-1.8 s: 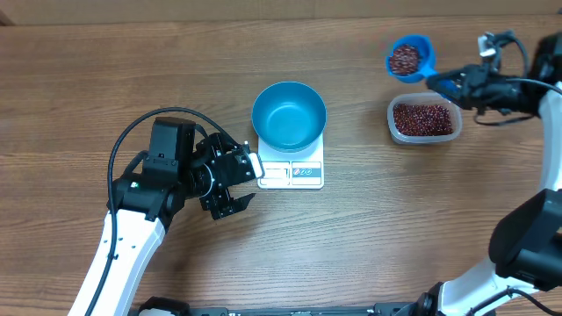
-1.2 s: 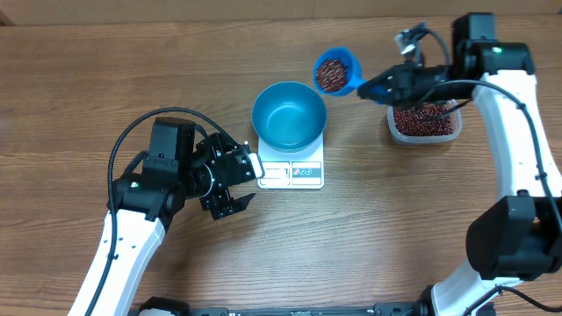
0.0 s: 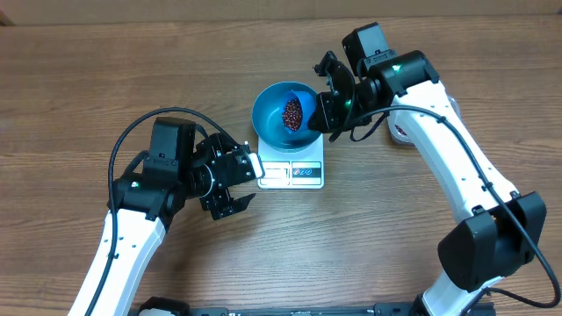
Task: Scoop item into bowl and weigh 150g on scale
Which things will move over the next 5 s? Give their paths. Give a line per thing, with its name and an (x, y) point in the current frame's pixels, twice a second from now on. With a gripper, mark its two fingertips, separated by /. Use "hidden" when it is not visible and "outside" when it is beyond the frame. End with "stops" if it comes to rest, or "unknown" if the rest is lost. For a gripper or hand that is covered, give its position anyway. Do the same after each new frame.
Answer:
robot's right gripper: (313, 126)/(313, 126) (313, 125)/(313, 125) (309, 125)/(309, 125) (308, 127)/(308, 127) (307, 129)/(307, 128) (308, 128)/(308, 128) (311, 128)/(312, 128) (306, 132)/(306, 132) (308, 114)/(308, 114) (398, 100)/(398, 100) (442, 111)/(442, 111)

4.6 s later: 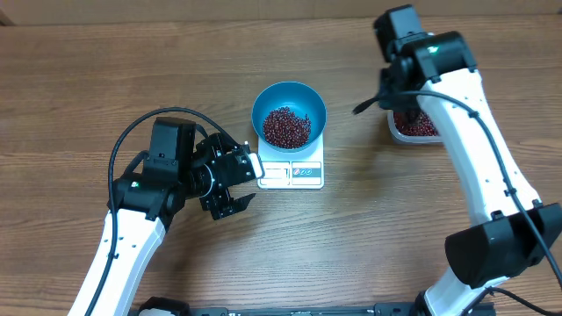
blue plastic scoop: hidden hidden hidden (428, 126) (427, 126) (425, 126) (423, 126) (422, 126) (421, 126) (416, 126) (414, 125)
robot's right gripper: (415, 100)/(415, 100) (440, 113)/(440, 113) (433, 120)/(433, 120) (425, 127)/(425, 127) (424, 128)/(424, 128) (423, 127)/(423, 127) (421, 125)/(421, 125) (419, 133)/(420, 133) (409, 133)/(409, 133) (398, 134)/(398, 134) (398, 134)/(398, 134)

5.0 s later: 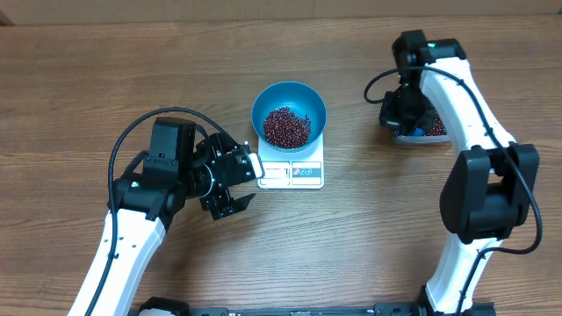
blue plastic scoop: (414, 125) (414, 123) (416, 120) (420, 119) (420, 117) (421, 117) (424, 116) (438, 113) (435, 92) (390, 74) (340, 86)
robot's right gripper: (398, 134)/(398, 134) (401, 128)/(401, 128) (408, 128)/(408, 129) (421, 131)/(421, 131) (420, 129)/(420, 129) (426, 129)/(426, 129) (429, 128)/(429, 128) (446, 127)/(446, 127) (440, 112)/(440, 112) (400, 96)/(400, 96) (353, 109)/(353, 109)

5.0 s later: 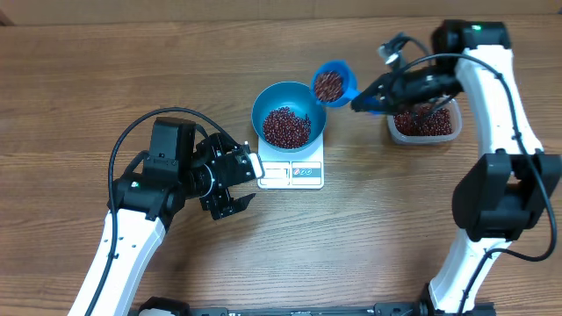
blue plastic scoop: (340, 86) (326, 99) (311, 111) (302, 118) (302, 115) (303, 113) (303, 105) (306, 106) (299, 109) stops
robot's right gripper: (353, 109)/(353, 109) (330, 125)/(330, 125) (321, 133)/(321, 133) (318, 135)/(318, 135) (317, 130)/(317, 130) (318, 128)/(318, 128) (317, 116)/(318, 116) (321, 118)/(321, 118) (315, 123)/(315, 123) stops

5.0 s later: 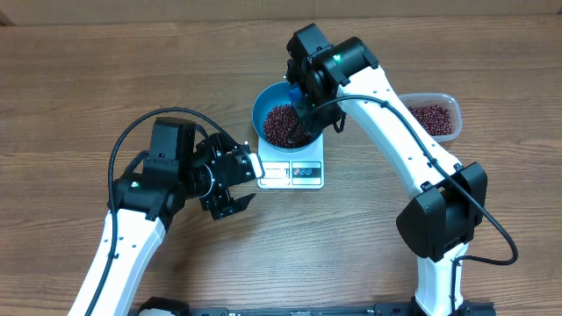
blue plastic scoop: (301, 108) (302, 107) (297, 104) hidden (305, 67) (384, 40) hidden hidden hidden (424, 125) (422, 123)
robot's right gripper: (318, 122)/(318, 122) (319, 121)/(319, 121) (316, 115)/(316, 115) (316, 117)/(316, 117) (312, 114)/(312, 114) (398, 57)/(398, 57) (454, 78)/(454, 78) (438, 114)/(438, 114) (431, 131)/(431, 131) (421, 132)/(421, 132) (402, 135)/(402, 135)

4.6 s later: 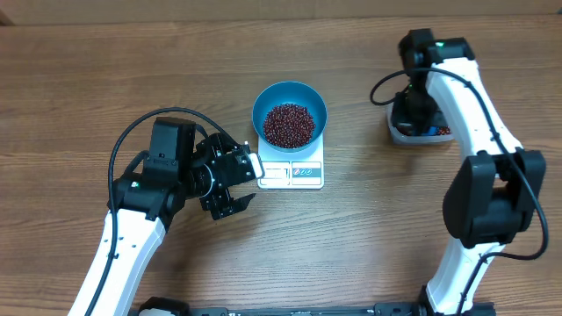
blue plastic scoop: (424, 125) (422, 122) (420, 120) (419, 118) (420, 117) (421, 117) (405, 102) (388, 88) (359, 89) (331, 90) (312, 91)
robot's right gripper: (413, 133)/(413, 133) (403, 134)/(403, 134) (412, 130)/(412, 130) (425, 128)/(425, 128) (434, 133)/(434, 133) (430, 133)/(430, 133) (435, 116)/(435, 116) (396, 109)/(396, 109) (336, 113)/(336, 113) (325, 111)/(325, 111) (322, 115)/(322, 115)

